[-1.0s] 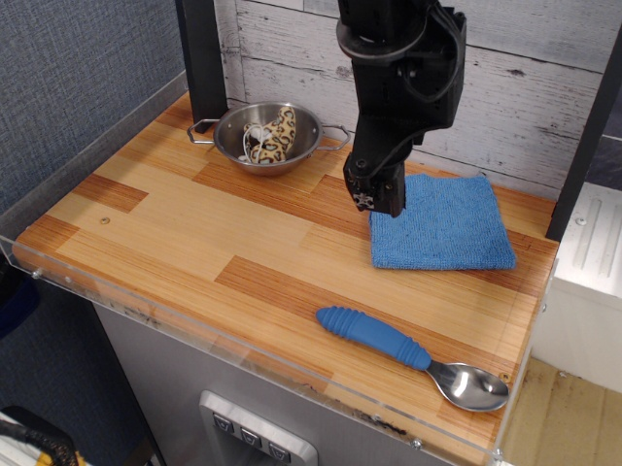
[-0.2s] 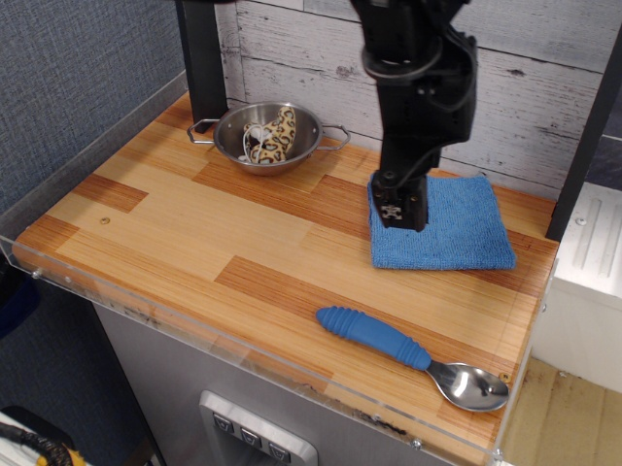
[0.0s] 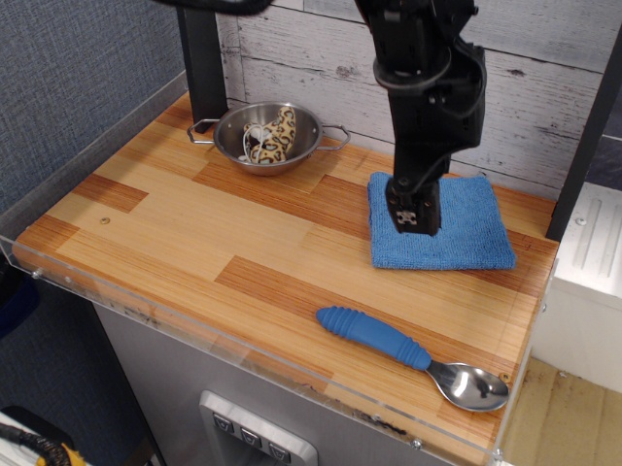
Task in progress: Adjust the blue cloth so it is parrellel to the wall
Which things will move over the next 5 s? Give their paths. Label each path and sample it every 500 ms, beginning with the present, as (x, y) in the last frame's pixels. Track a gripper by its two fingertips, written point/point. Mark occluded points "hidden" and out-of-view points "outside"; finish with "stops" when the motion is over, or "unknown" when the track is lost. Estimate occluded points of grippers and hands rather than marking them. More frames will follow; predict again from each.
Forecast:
blue cloth: (439, 222) (439, 222) (439, 222) (437, 223) (424, 229) (408, 234) (356, 251) (307, 248) (290, 248) (336, 229) (382, 210)
black robot gripper: (418, 231)/(415, 187) (430, 233)/(429, 190) (441, 235)/(443, 192) (455, 248)/(458, 204) (441, 259)/(444, 213) (426, 267)/(429, 219) (376, 281)/(377, 232) (322, 272)/(321, 224) (295, 283)/(291, 234) (343, 263)/(338, 216) (391, 243)/(385, 198)

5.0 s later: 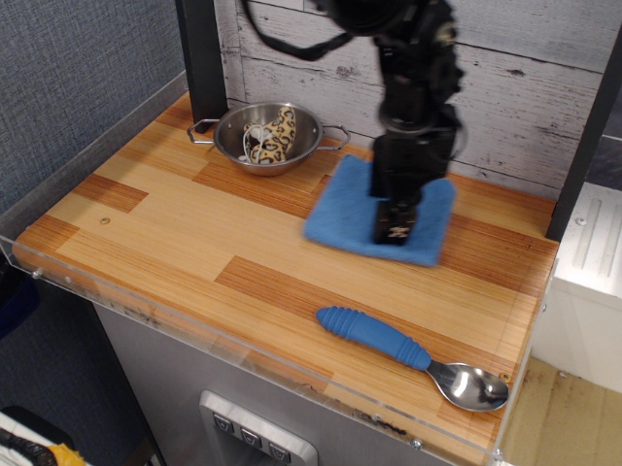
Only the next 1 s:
blue cloth: (382, 210) (426, 216) (438, 221)
black robot gripper: (391, 243)/(385, 198) (429, 241)/(426, 194) (437, 232)/(435, 184)

